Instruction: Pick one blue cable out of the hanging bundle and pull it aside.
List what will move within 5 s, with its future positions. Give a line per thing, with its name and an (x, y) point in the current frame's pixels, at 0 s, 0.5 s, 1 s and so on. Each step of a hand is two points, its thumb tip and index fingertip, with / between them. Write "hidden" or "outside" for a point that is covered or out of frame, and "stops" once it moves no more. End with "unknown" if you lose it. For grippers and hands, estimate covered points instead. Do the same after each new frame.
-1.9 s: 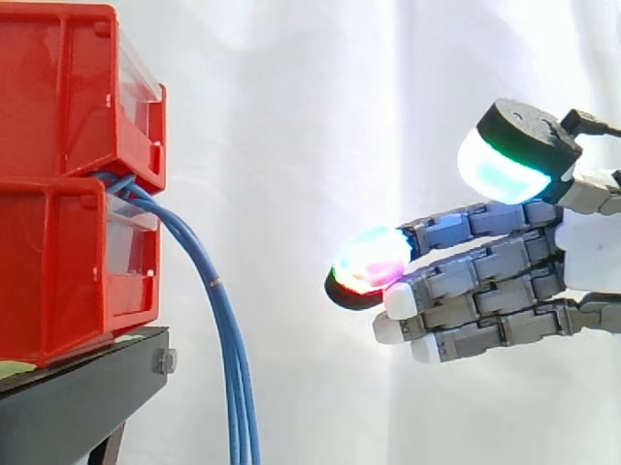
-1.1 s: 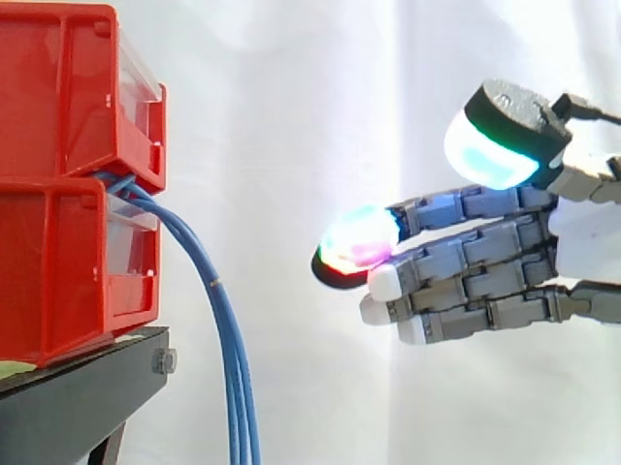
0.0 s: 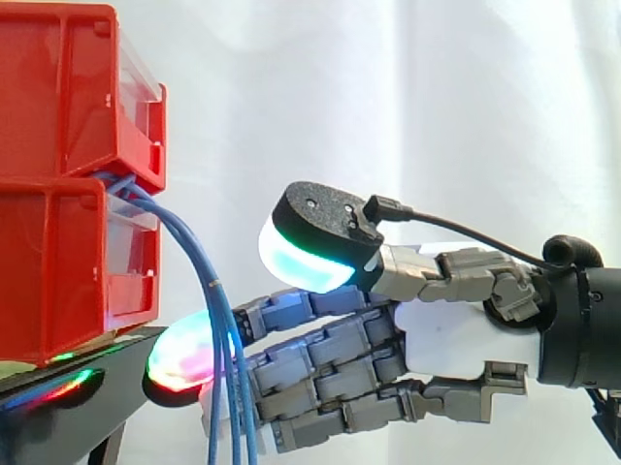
blue cable: (215, 302) (215, 303) (216, 303) (225, 301) (238, 295) (250, 289) (270, 280) (290, 272) (304, 261) (318, 250) (310, 236)
blue cable with tape marker: (212, 300) (212, 300) (213, 300) (221, 298) (234, 292) (246, 285) (266, 277) (285, 268) (297, 259) (309, 249) (302, 235)
blue cable: (201, 303) (181, 307) (184, 307) (196, 303) (212, 296) (228, 289) (252, 279) (277, 270) (288, 261) (299, 251) (295, 237)
robot hand with glowing fingertips: (275, 255)/(175, 355) (246, 293)/(138, 393) (246, 284)/(144, 392) (248, 249)/(150, 355) (251, 224)/(162, 323) (253, 199)/(173, 292) (273, 206)/(208, 289) (293, 213)/(243, 287) (296, 181)/(251, 255) (299, 149)/(259, 223) (294, 146)/(259, 194)

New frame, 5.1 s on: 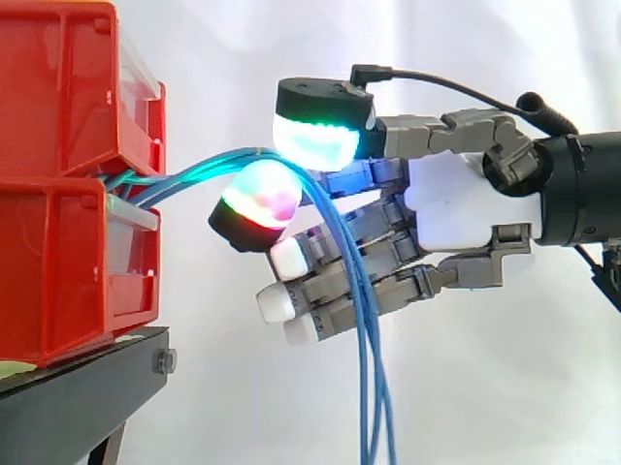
blue cable: (308, 233) (325, 248) (318, 249) (311, 251) (320, 255) (322, 262) (311, 278) (309, 284) (307, 288) (303, 282) (301, 269)
blue cable with tape marker: (300, 232) (313, 245) (302, 248) (290, 250) (264, 273) (205, 302) (208, 302) (215, 300) stops
blue cable: (293, 234) (296, 246) (290, 250) (284, 255) (195, 307) (177, 310) (182, 308) stops
robot hand with glowing fingertips: (292, 146)/(259, 188) (313, 170)/(269, 211) (313, 173)/(271, 215) (313, 177)/(273, 218) (306, 152)/(280, 210) (319, 184)/(295, 230) (339, 243)/(317, 294) (345, 264)/(324, 317) (343, 272)/(322, 328) (337, 260)/(313, 317) (324, 227)/(295, 283)

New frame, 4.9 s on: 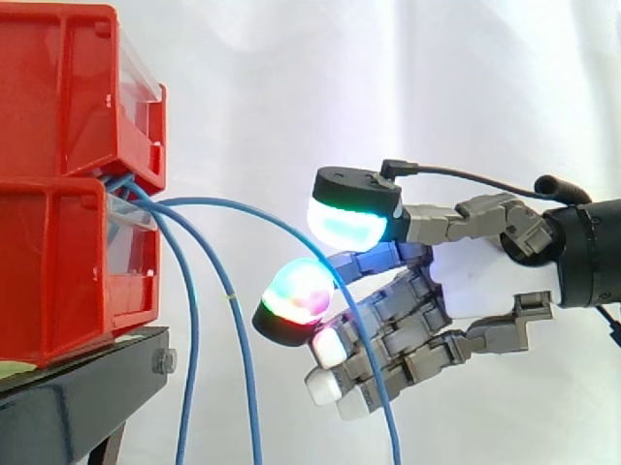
blue cable: (300, 269) (305, 266) (311, 264) (340, 279) (335, 272) (337, 269) (336, 258) (344, 259) (345, 268) (340, 285) (333, 302)
robot hand with glowing fingertips: (324, 228)/(295, 285) (323, 225)/(295, 275) (322, 229)/(294, 263) (342, 245)/(324, 275) (341, 234)/(329, 273) (337, 228)/(332, 271) (337, 218)/(331, 252) (341, 221)/(337, 250) (348, 236)/(346, 265) (358, 268)/(354, 296) (368, 304)/(361, 331)

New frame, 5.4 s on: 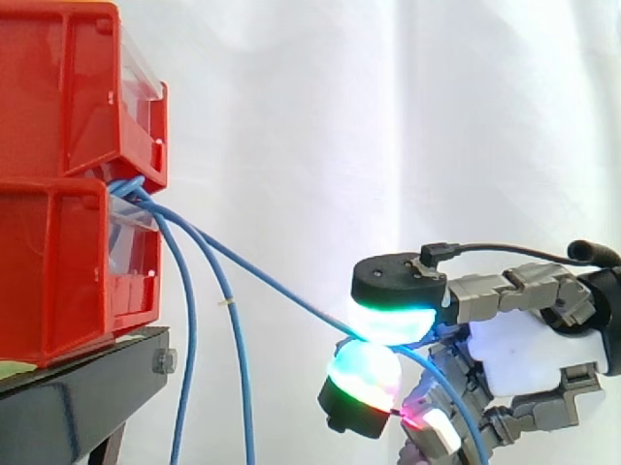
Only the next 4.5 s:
robot hand with glowing fingertips: (376, 332)/(367, 358) (379, 339)/(369, 365) (381, 345)/(370, 371) stops

